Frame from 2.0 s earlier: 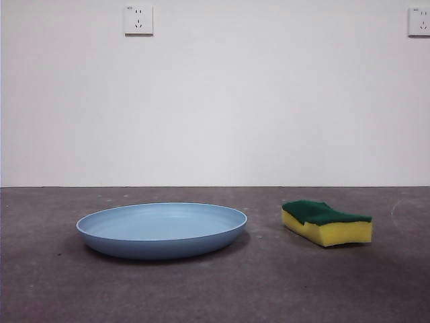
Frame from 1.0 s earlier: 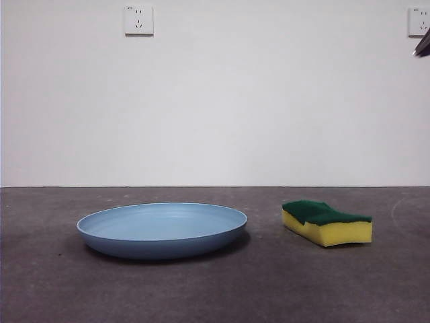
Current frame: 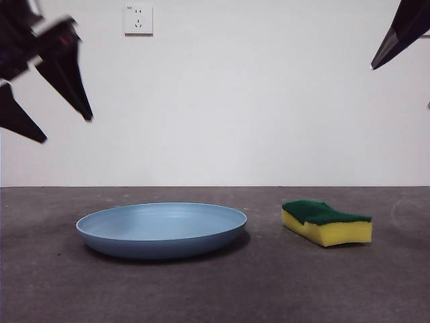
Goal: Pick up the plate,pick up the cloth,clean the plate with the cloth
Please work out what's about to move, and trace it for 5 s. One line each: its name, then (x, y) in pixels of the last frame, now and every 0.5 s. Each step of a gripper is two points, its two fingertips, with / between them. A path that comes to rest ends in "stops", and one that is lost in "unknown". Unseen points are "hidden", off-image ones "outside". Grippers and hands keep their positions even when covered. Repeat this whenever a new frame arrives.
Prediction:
blue plate: (162, 230) (162, 230) (162, 230) (163, 219) (155, 180) (148, 184) (148, 184) (160, 185) (233, 173) (256, 156) (233, 161)
yellow and green sponge: (326, 223) (326, 223) (326, 223) (326, 223) (326, 223) (326, 223) (328, 219) (292, 142) (243, 118) (219, 140) (284, 160)
left gripper: (44, 141)/(90, 120) (74, 218)/(119, 208) (84, 229)/(107, 228) (98, 207)/(105, 207) (93, 159)/(99, 160) (85, 161)/(92, 162) (86, 161)/(92, 162) (96, 160)/(104, 160) (154, 153)/(162, 153) (172, 143)/(179, 143) (154, 144)/(161, 143)
right gripper: (372, 68)/(429, 106) (372, 68)/(429, 106) (371, 68)/(428, 106) (345, 84)/(397, 115) (299, 178)/(344, 182) (301, 224)/(340, 215) (316, 228)/(329, 217) (282, 148)/(297, 140) (230, 125)/(247, 119) (203, 152)/(221, 140) (275, 178)/(287, 162)

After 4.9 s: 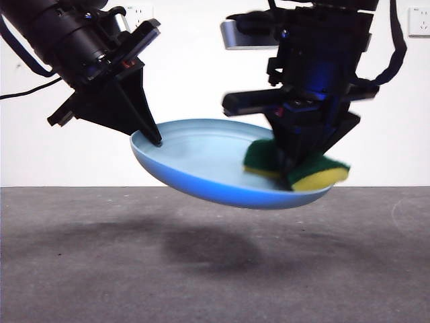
blue plate: (232, 164) (242, 140) (234, 155) (231, 147) (205, 160) (149, 218) (147, 229) stops
yellow and green sponge: (295, 166) (208, 120) (276, 169) (237, 126) (225, 147) (295, 30) (316, 29) (308, 105) (315, 200) (316, 222) (316, 225)
left gripper: (153, 145)/(160, 144) (162, 136)/(169, 135) (155, 137)/(162, 136) (148, 139)/(155, 138) (133, 147)/(140, 146) (89, 194)/(96, 195) (82, 200)/(102, 202) (68, 132)/(107, 131) (49, 74)/(95, 68) (34, 69)/(81, 62) (26, 73)/(73, 66)
right gripper: (286, 184)/(298, 168) (197, 131)/(212, 121) (266, 184)/(280, 170) (229, 138)/(243, 127) (210, 161)/(227, 148) (279, 42)/(294, 29) (299, 43)/(315, 29) (296, 115)/(311, 105) (305, 206)/(318, 197) (293, 224)/(339, 216) (284, 225)/(349, 218)

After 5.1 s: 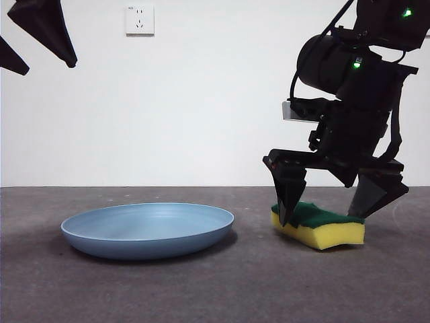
left gripper: (26, 73)/(72, 67) (30, 83)/(46, 83) (27, 54)/(32, 51) (0, 67)/(1, 64) outside outside outside outside outside outside outside
right gripper: (283, 225)/(349, 219) (293, 138)/(328, 145) (308, 28)/(312, 31) (318, 55)/(322, 58) (327, 79)/(330, 83) (327, 79)/(329, 84) (327, 79)/(330, 84) (327, 79)/(330, 84) (327, 79)/(330, 84) (327, 79)/(330, 84) (341, 71)/(344, 77)

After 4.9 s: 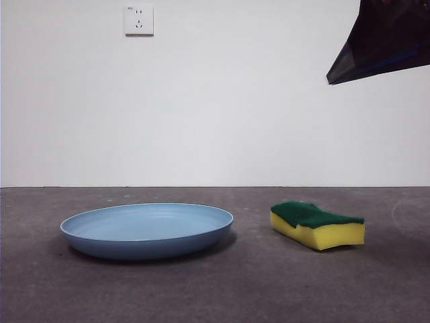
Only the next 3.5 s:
right gripper: (327, 79)/(330, 84) (368, 57)/(370, 63) outside outside outside outside outside outside

